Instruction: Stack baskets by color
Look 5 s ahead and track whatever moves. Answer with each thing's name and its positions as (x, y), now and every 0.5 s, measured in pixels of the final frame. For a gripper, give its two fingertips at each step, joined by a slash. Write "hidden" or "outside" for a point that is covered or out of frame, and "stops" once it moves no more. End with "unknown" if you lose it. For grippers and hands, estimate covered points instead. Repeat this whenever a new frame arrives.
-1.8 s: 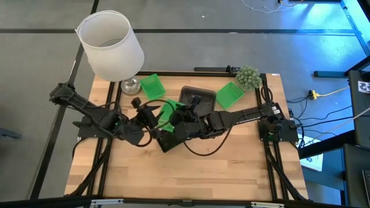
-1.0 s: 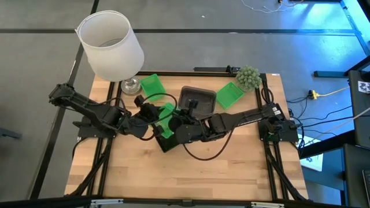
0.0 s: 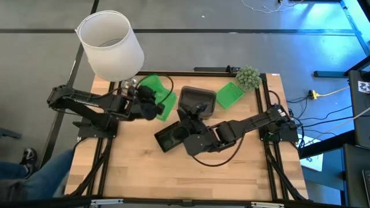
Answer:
green plastic basket: (162, 105) (160, 98) (158, 92) (157, 90) (156, 94) (157, 93) (157, 89) (157, 90) (156, 94) (158, 105) (161, 113)
robot's left gripper: (157, 91)/(157, 91) (147, 79)/(147, 79) (146, 76)/(146, 76) (148, 76)/(148, 76) (152, 81)/(152, 81) (152, 79)/(152, 79) (151, 75)/(151, 75) (152, 77)/(152, 77) (154, 79)/(154, 79) (159, 88)/(159, 88) (165, 101)/(165, 101)

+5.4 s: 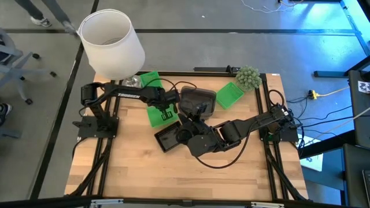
green plastic basket: (151, 84) (151, 84) (151, 84) (151, 84) (151, 84) (151, 84) (151, 84) (151, 84) (152, 84) (153, 84) (158, 98)
robot's left gripper: (165, 105)/(165, 105) (168, 106)/(168, 106) (167, 103)/(168, 106) (161, 91)/(161, 93) (160, 90)/(161, 92) (160, 90)/(161, 92) (159, 91)/(160, 93) (158, 90)/(159, 92) (158, 92)/(159, 94) (158, 93)/(158, 93) (159, 103)/(159, 103)

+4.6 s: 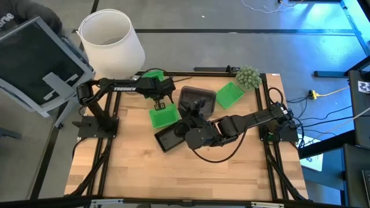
green plastic basket: (153, 84) (159, 102) (163, 113) (165, 112) (165, 112) (165, 113) stops
robot's left gripper: (160, 94)/(160, 94) (157, 109)/(157, 109) (154, 126)/(154, 126) (154, 122)/(154, 122) (155, 120)/(154, 121) (156, 123)/(155, 124) (157, 123)/(156, 123) (158, 123)/(157, 124) (158, 126)/(157, 127) (158, 118)/(158, 120) (150, 113)/(150, 115)
robot's right gripper: (179, 108)/(181, 101) (179, 108)/(181, 101) (179, 108)/(181, 101) (178, 108)/(180, 101) (179, 108)/(180, 101) (179, 108)/(180, 101) (178, 108)/(180, 101) (178, 108)/(180, 101) (178, 108)/(180, 101) (194, 108)/(196, 101) (211, 104)/(216, 99)

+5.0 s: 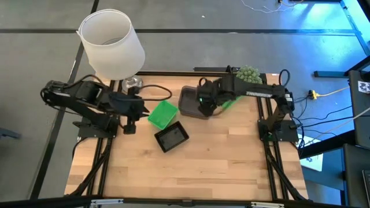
green plastic basket: (229, 95) (229, 95) (229, 95) (228, 95) (227, 95) (225, 94) (210, 97) (192, 101) (175, 104) (164, 112) (163, 114)
robot's left gripper: (150, 113)/(150, 115) (148, 109)/(148, 111) (148, 102)/(148, 105) (149, 101)/(149, 104) (149, 101)/(149, 104) (149, 102)/(149, 104) (149, 102)/(149, 104) (148, 102)/(149, 104) (148, 102)/(149, 105) (142, 99)/(143, 102) (140, 98)/(140, 101)
robot's right gripper: (211, 104)/(216, 99) (224, 106)/(228, 102) (224, 105)/(228, 101) (222, 108)/(225, 105) (219, 108)/(221, 105) (220, 105)/(220, 105) (226, 101)/(226, 101) (219, 96)/(219, 96) (182, 109)/(182, 109) (161, 127)/(161, 127) (164, 122)/(164, 122)

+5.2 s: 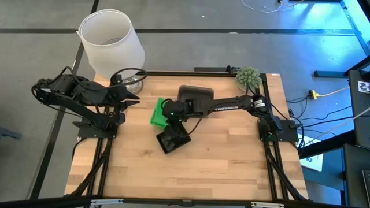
green plastic basket: (164, 114) (169, 109) (170, 109) (170, 108) stops
green plastic basket: (164, 113) (169, 109) (170, 109) (170, 108) stops
green plastic basket: (165, 113) (170, 109) (171, 108) stops
robot's left gripper: (140, 99)/(140, 101) (140, 99)/(140, 101) (140, 99)/(140, 101) (140, 99)/(140, 101) (140, 99)/(140, 101) (140, 99)/(140, 101) (138, 99)/(139, 102) (132, 100)/(132, 100) (126, 104)/(126, 104) (122, 103)/(122, 103) (119, 103)/(119, 103)
robot's right gripper: (166, 122)/(166, 122) (171, 118)/(172, 117) (170, 118)/(171, 117) (171, 116)/(171, 116) (171, 116)/(171, 116) (173, 115)/(173, 112) (174, 116)/(175, 113) (186, 108)/(186, 108) (226, 96)/(226, 96) (245, 103)/(245, 103) (245, 110)/(245, 110)

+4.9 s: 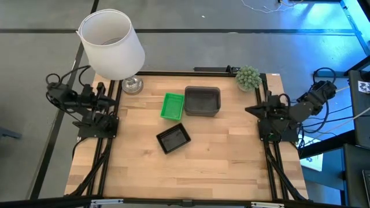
robot's left gripper: (118, 103)/(118, 103) (118, 108)/(118, 108) (124, 115)/(124, 115) (137, 125)/(137, 125) (143, 132)/(143, 132) stops
robot's right gripper: (245, 110)/(245, 110) (248, 120)/(248, 120) (250, 128)/(250, 128) (242, 138)/(242, 138) (240, 142)/(240, 142) stops

